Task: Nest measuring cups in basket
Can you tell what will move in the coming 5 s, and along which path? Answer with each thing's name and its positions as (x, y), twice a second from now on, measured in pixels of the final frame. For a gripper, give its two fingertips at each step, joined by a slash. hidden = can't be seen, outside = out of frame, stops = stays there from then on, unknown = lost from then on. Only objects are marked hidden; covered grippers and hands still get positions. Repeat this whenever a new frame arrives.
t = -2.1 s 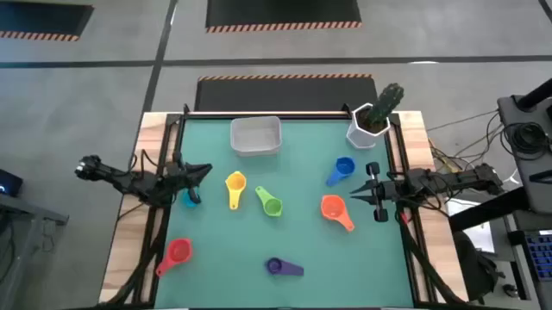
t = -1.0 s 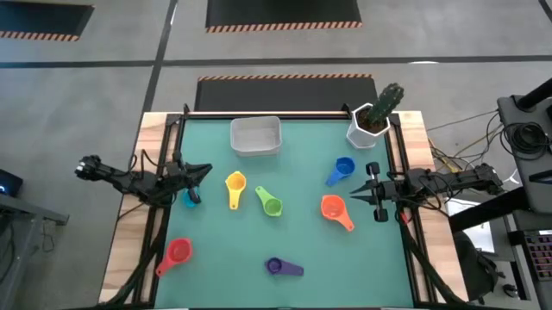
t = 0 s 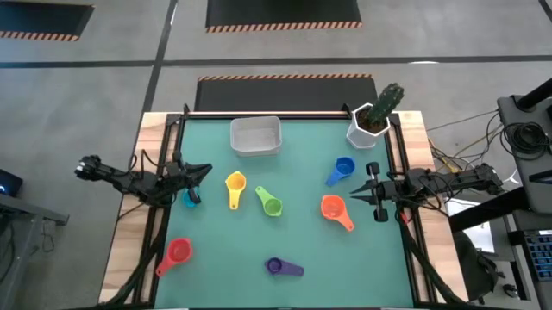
robot's left gripper: (211, 165)/(212, 166) (210, 164)/(211, 164) (203, 161)/(203, 161) (215, 169)/(215, 169) (224, 208)/(224, 208) (206, 235)/(206, 235) (196, 244)/(200, 246) (181, 254)/(188, 259) (183, 255)/(188, 258) (186, 255)/(190, 257) (190, 257)/(190, 257)
robot's right gripper: (348, 197)/(348, 195) (351, 191)/(350, 189) (355, 168)/(355, 166) (362, 161)/(362, 159) stops

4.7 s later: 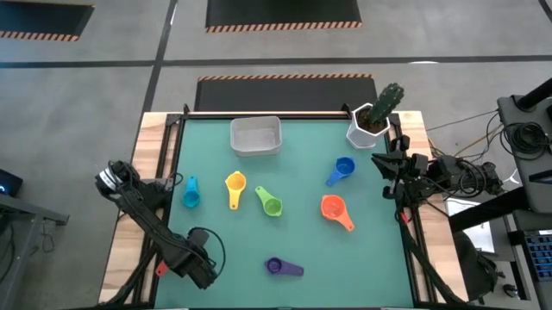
red measuring cup: (175, 256) (175, 256) (212, 239) hidden hidden (311, 202) (318, 205) (323, 208) (328, 210) stops
robot's left gripper: (188, 256)/(191, 258) (190, 258)/(191, 258) (228, 237)/(228, 237) (280, 215)/(280, 215) (319, 214)/(319, 214) (325, 211)/(325, 211) (331, 211)/(331, 211) (335, 207)/(336, 208) (335, 205)/(337, 210) (336, 204)/(338, 212) (321, 217)/(321, 219)
robot's right gripper: (363, 160)/(363, 158) (363, 160)/(363, 158) (366, 158)/(366, 156) (370, 167)/(369, 165) (374, 176)/(374, 174) (374, 175)/(373, 173) (374, 176)/(373, 174) (374, 176)/(373, 174) (374, 176)/(373, 174) (372, 177)/(372, 175) (367, 179)/(366, 177)

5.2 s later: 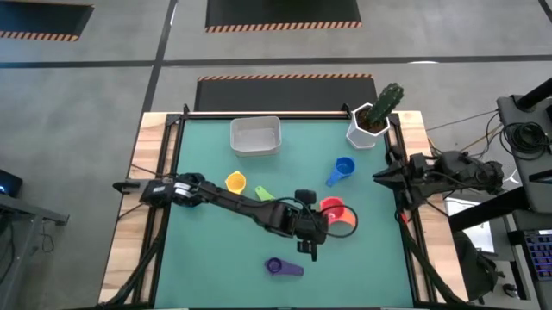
orange measuring cup: (337, 212) (337, 212) (337, 212) (337, 212) (337, 212) (337, 212) (337, 212) (336, 212) (335, 213) (334, 214) (328, 218)
robot's left gripper: (318, 218)/(318, 218) (304, 212)/(304, 212) (299, 207)/(299, 207) (297, 212)/(297, 212) (295, 213)/(295, 213) (299, 216)/(299, 216) (307, 223)/(307, 223) (313, 227)/(313, 227) (313, 226)/(313, 226) (316, 227)/(316, 227) (323, 231)/(323, 231)
robot's right gripper: (365, 182)/(364, 180) (364, 184)/(363, 182) (354, 183)/(354, 182) (353, 184)/(353, 183) (356, 184)/(357, 183) (355, 186)/(356, 184) (359, 194)/(360, 192) (356, 203)/(357, 202) (349, 207)/(350, 206) (343, 216)/(344, 215) (335, 225)/(336, 223)

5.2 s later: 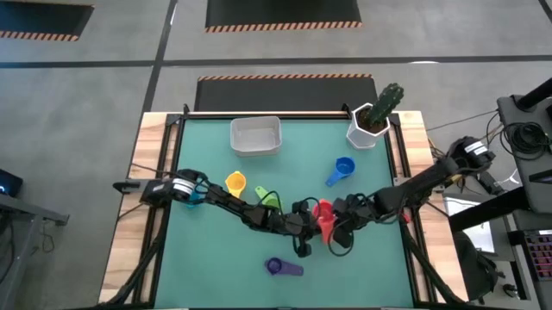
robot's left gripper: (323, 231)/(323, 231) (318, 231)/(318, 231) (315, 235)/(315, 235) (319, 240)/(319, 240) (320, 239)/(320, 239) (319, 238)/(319, 238) (297, 217)/(297, 217) (257, 185)/(257, 185) (240, 172)/(240, 172) stops
robot's right gripper: (332, 227)/(332, 225) (337, 224)/(337, 222) (339, 216)/(340, 214) (337, 221)/(338, 219) (331, 226)/(331, 224) (336, 227)/(336, 225) (342, 216)/(342, 214) (331, 202)/(332, 201) (324, 180)/(325, 179) (340, 171)/(341, 170) (343, 174)/(343, 172)

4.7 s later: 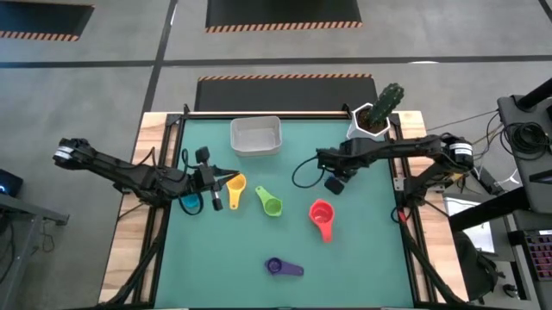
dark blue measuring cup: hidden (342, 171) (342, 171) (342, 171) (340, 168) (337, 170) (333, 198) (329, 215) (326, 215) stops
robot's right gripper: (342, 173)/(343, 172) (345, 174)/(345, 171) (352, 177)/(351, 168) (347, 175)/(346, 168) (347, 172)/(347, 172) (342, 167)/(342, 167) (333, 188)/(333, 188) (336, 211)/(336, 211) (333, 212)/(333, 212) stops

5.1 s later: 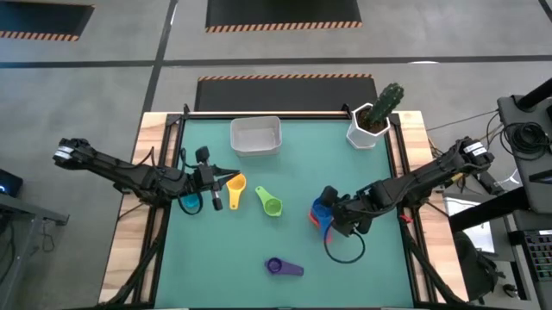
robot's right gripper: (331, 214)/(331, 214) (331, 214)/(331, 214) (332, 215)/(329, 213) (304, 217)/(304, 217) (306, 227)/(306, 227) (315, 229)/(315, 229) (321, 227)/(321, 227) (330, 227)/(330, 227) (336, 231)/(336, 231) (336, 230)/(336, 230) (326, 212)/(326, 212)

